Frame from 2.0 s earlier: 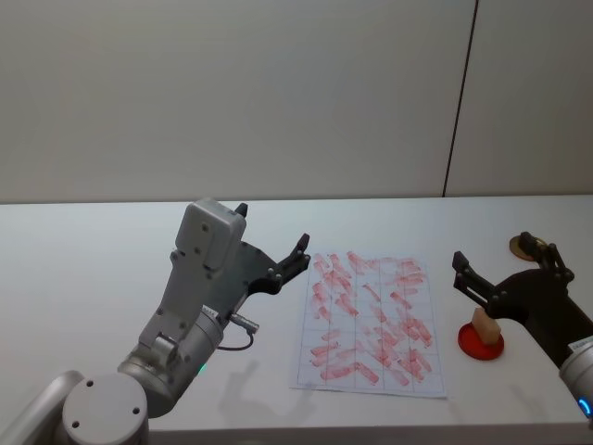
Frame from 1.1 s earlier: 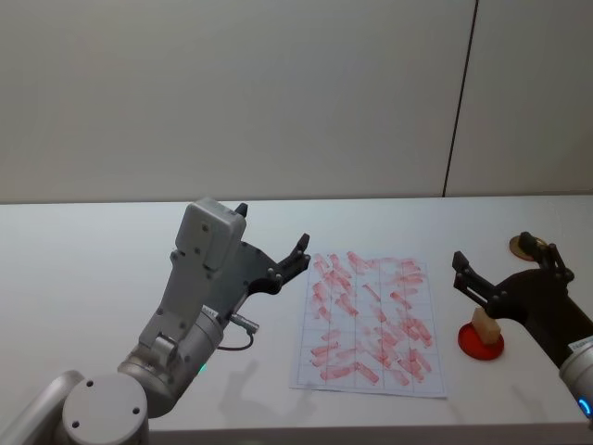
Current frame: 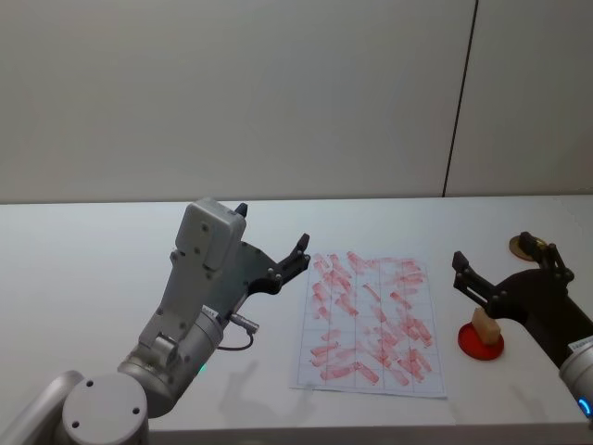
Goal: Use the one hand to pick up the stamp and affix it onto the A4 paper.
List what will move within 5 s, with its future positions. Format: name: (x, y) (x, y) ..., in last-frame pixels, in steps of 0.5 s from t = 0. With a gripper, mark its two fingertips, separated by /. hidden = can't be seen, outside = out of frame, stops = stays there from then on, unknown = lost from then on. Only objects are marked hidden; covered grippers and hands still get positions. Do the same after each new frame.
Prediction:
robot's right gripper: (454, 259)/(515, 238) (454, 259)/(515, 238) (454, 259)/(515, 238) (454, 259)/(515, 238) (455, 257)/(516, 237) (465, 260)/(524, 247) (473, 274)/(529, 264) (470, 294)/(524, 287) (467, 317)/(519, 311) (467, 324)/(501, 320) (477, 327)/(488, 325)

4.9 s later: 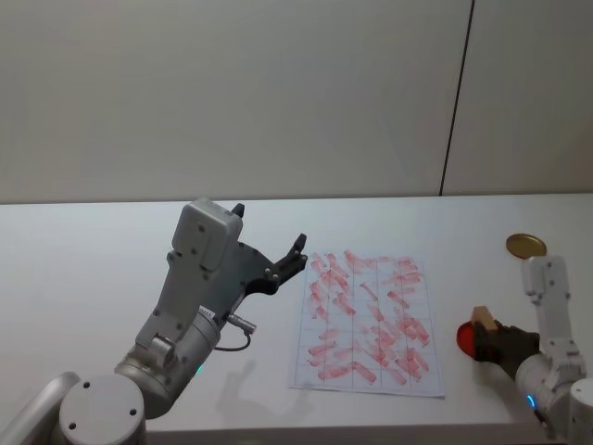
tan block stamp: (485, 325) (488, 328) (491, 322) (481, 303) (457, 286) (406, 320) (372, 344) (359, 353) (356, 356) (357, 357) (362, 349)
robot's right gripper: (475, 326)/(489, 324) (480, 333)/(492, 332) (482, 335)/(493, 333) (475, 295)/(487, 293) (446, 289)/(458, 287) (393, 328)/(404, 325) (357, 354)/(368, 350) (349, 364)/(360, 361) (348, 370)/(359, 367) (350, 374)/(361, 371) (352, 365)/(363, 362)

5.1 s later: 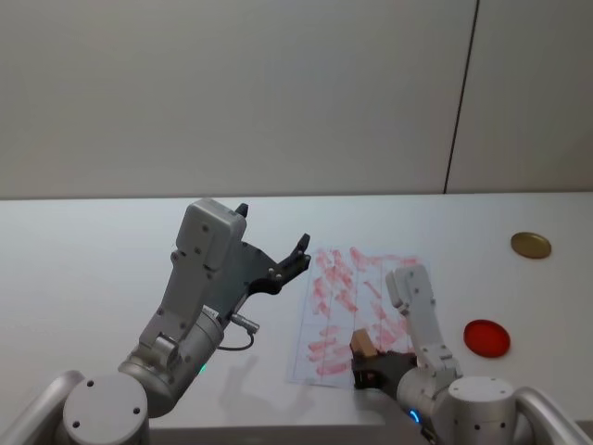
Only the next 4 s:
tan block stamp: (363, 347) (390, 291) (442, 262) (491, 279) (500, 317) (496, 335) stops
robot's right gripper: (353, 359)/(364, 356) (369, 296)/(381, 293) (429, 261)/(442, 260) (481, 285)/(494, 284) (487, 322)/(499, 321) (473, 337)/(496, 337) (461, 316)/(509, 314) (465, 279)/(522, 274) (468, 257)/(528, 247)

